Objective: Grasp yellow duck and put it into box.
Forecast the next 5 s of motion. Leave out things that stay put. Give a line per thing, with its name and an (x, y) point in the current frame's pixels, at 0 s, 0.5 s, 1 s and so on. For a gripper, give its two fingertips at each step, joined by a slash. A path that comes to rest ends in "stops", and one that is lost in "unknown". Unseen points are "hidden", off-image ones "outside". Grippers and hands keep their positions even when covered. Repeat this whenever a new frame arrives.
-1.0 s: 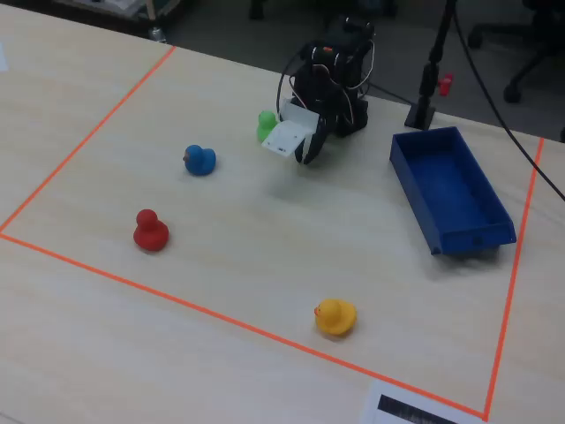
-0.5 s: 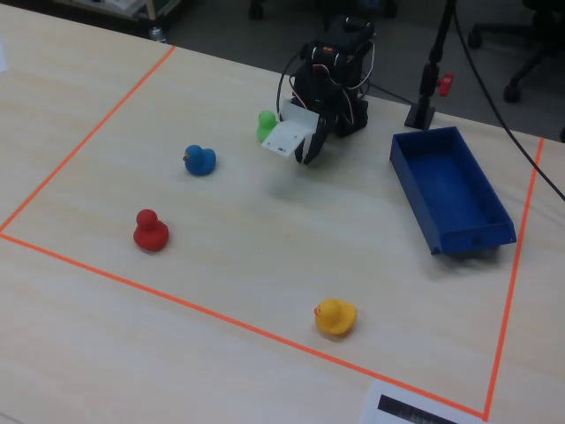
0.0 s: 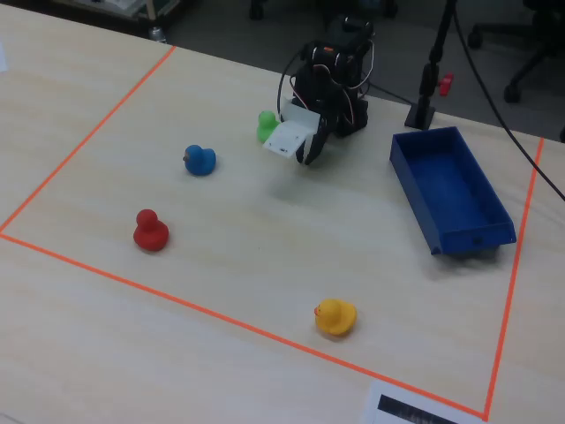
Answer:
yellow rubber duck: (335, 317) (335, 317) (335, 317) (335, 317) (335, 317) (336, 310) (336, 291) (336, 273) (336, 167) (382, 131) (412, 138)
gripper: (303, 164)/(304, 165) (303, 164)/(304, 165) (303, 164)/(303, 164) (298, 154)/(322, 163) (306, 239)/(344, 254) (318, 293)/(357, 308) (317, 310)/(346, 319) (321, 306)/(326, 308) (330, 157)/(334, 158) (346, 124)/(350, 125) (444, 133)/(449, 133)

